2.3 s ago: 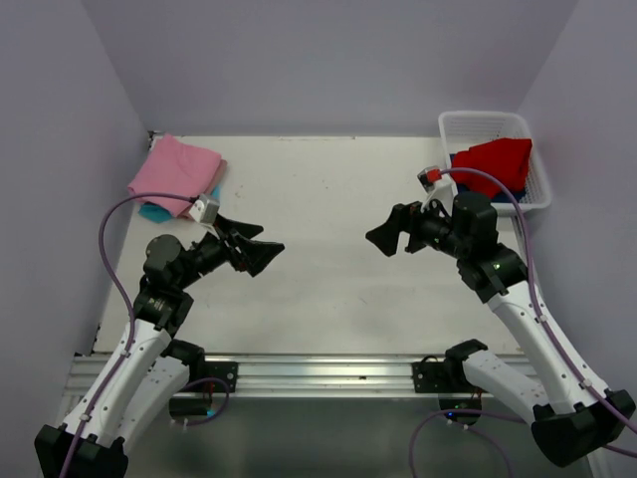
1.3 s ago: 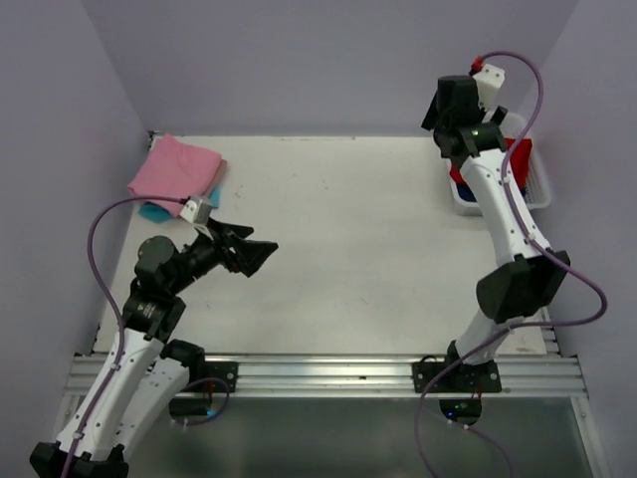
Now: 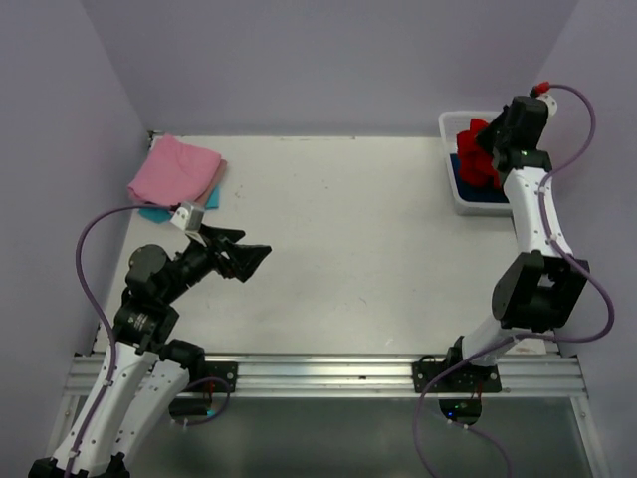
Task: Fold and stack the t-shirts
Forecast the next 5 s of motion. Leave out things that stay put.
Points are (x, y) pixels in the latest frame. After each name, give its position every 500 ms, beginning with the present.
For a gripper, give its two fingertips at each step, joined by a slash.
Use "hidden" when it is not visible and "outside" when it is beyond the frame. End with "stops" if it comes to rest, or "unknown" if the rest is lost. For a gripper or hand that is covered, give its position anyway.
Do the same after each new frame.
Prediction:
red t-shirt: (481, 155) (404, 192) (326, 228) (312, 235) (313, 232) (313, 231) (315, 230) (315, 229) (299, 228) (268, 231) (245, 235)
left gripper: (272, 248)/(246, 233) (270, 247)/(246, 239) (267, 246)/(247, 245) (275, 264)/(250, 247) (280, 274)/(252, 245) (281, 258)/(259, 240) (284, 234)/(271, 234) (270, 214)/(265, 213) (254, 193)/(252, 191) (237, 169)/(234, 165) (235, 148)/(231, 144)
right gripper: (477, 139)/(482, 143) (412, 183)/(418, 185) (348, 226)/(353, 227) (342, 239)/(348, 238) (348, 234)/(354, 234) (347, 234)/(353, 234) (346, 235)/(352, 235) (352, 237)/(358, 236) (351, 238)/(363, 237) (346, 240)/(369, 239) (317, 287)/(340, 280)

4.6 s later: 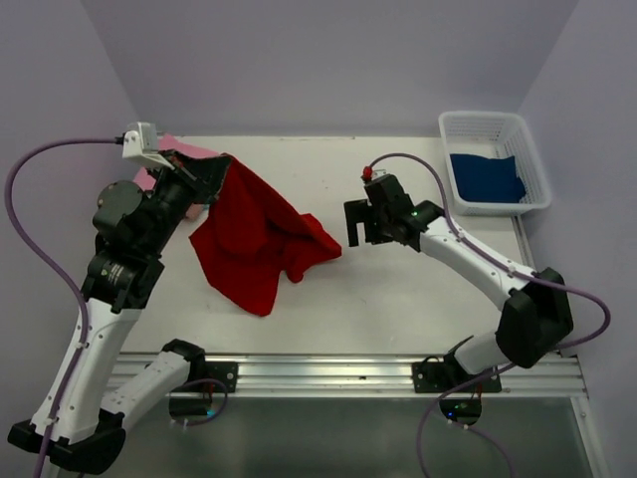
red t-shirt: (257, 237) (240, 234) (237, 233) (233, 236) (248, 243) (271, 256) (288, 266) (284, 258) stops
left gripper: (232, 159)/(228, 155) (236, 144)/(232, 140) (232, 148)/(228, 144) (225, 154)/(221, 150) (214, 170)/(211, 166) (221, 213)/(218, 208) (241, 239)/(235, 230) (239, 206)/(221, 184) (239, 197)/(215, 169) (234, 235)/(212, 206) (231, 255)/(223, 240)
right gripper: (352, 246)/(374, 244) (302, 304)/(326, 295) (272, 291)/(292, 286) (262, 274)/(268, 274) (299, 254)/(303, 259) (336, 247)/(340, 252) (357, 252)/(361, 256) (357, 263)/(362, 268) (357, 270)/(362, 275) stops

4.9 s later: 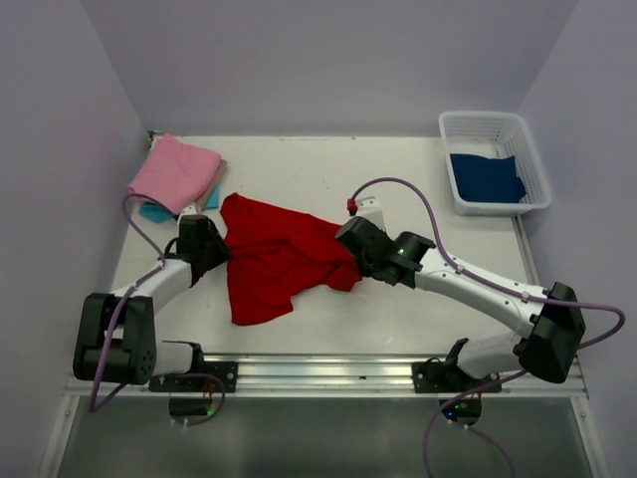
red t-shirt: (283, 255) (283, 255) (277, 255) (258, 256) (244, 260) stops
left gripper: (231, 255)/(223, 240) (232, 252)/(227, 244) (215, 220)/(212, 215) (189, 186)/(186, 182) stops
right gripper: (357, 270)/(362, 275) (357, 270)/(362, 275) (356, 271)/(361, 276) (350, 275)/(363, 276) (342, 288)/(361, 287) (340, 289)/(357, 287) (344, 283)/(354, 282) (342, 273)/(347, 274) (343, 266)/(349, 268) (345, 260)/(350, 263) (358, 240)/(362, 248)

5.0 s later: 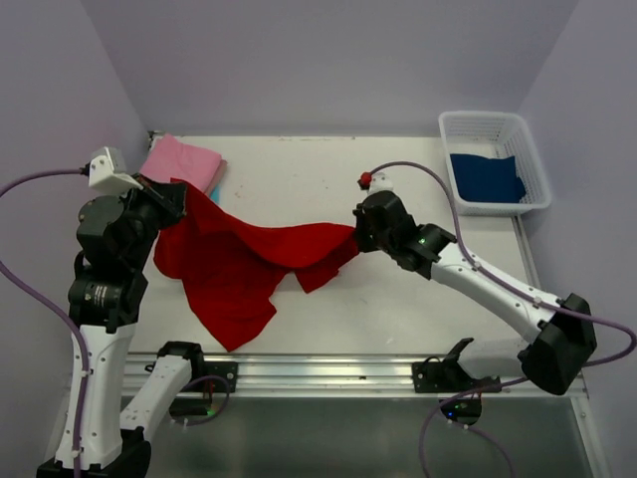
red t-shirt: (243, 259) (261, 253) (297, 231) (295, 235) (284, 182) (290, 180) (308, 200) (320, 156) (315, 171) (290, 182) (308, 181)
left gripper: (186, 186)/(183, 182) (183, 174)/(180, 171) (125, 144)/(120, 141) (188, 110)/(184, 106) (145, 138)/(140, 134) (141, 125)/(135, 122) (207, 69)/(203, 63) (227, 91)/(224, 85) (211, 85)/(207, 81) (139, 42)/(132, 38) (198, 64)/(194, 59)
right gripper: (356, 241)/(360, 249) (397, 206)/(399, 212) (470, 161)/(475, 160) (416, 132)/(420, 134) (474, 141)/(480, 140) (479, 135)/(485, 134) (411, 88)/(415, 91) (401, 102)/(405, 104) (419, 104)/(423, 103) (479, 65)/(486, 61) (424, 63)/(430, 63)

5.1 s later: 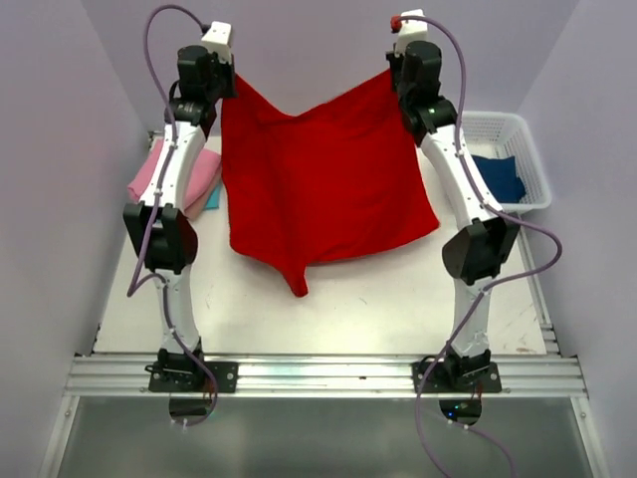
red t-shirt: (320, 179) (305, 103) (315, 181) (316, 198) (315, 209) (313, 214) (314, 212) (316, 211) stops
left gripper: (237, 82)/(234, 76) (196, 80)/(191, 77) (242, 234)/(238, 234) (234, 246)/(231, 240) (229, 269)/(225, 265) (229, 274)/(225, 271) (235, 258)/(231, 257) (241, 243)/(237, 244) (241, 230)/(236, 233) (239, 221)/(234, 224) (242, 215)/(237, 218)
right gripper: (390, 70)/(394, 72) (449, 82)/(455, 79) (393, 232)/(398, 234) (404, 238)/(409, 240) (413, 256)/(418, 259) (417, 260)/(422, 263) (412, 255)/(417, 257) (407, 250)/(413, 251) (407, 246)/(413, 247) stops

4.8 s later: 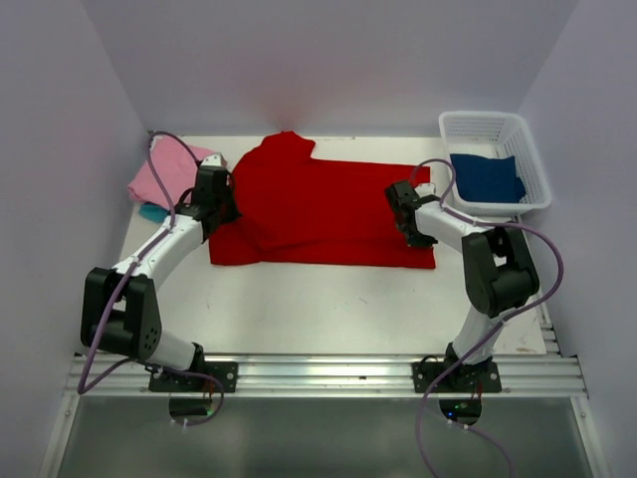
left gripper: (241, 216)/(236, 219) (244, 211)/(239, 214) (246, 203)/(241, 206) (247, 198)/(242, 201) (247, 199)/(242, 202) (242, 197)/(237, 200) (241, 197)/(236, 200) (240, 197)/(235, 200) (237, 196)/(232, 199) stops
right gripper: (410, 245)/(416, 246) (408, 243)/(414, 244) (407, 240)/(413, 241) (408, 240)/(414, 241) (409, 241)/(415, 242) (411, 244)/(417, 245) (413, 241)/(419, 242) (414, 240)/(420, 241) (413, 238)/(419, 239) (412, 236)/(418, 237) (412, 228)/(418, 229)

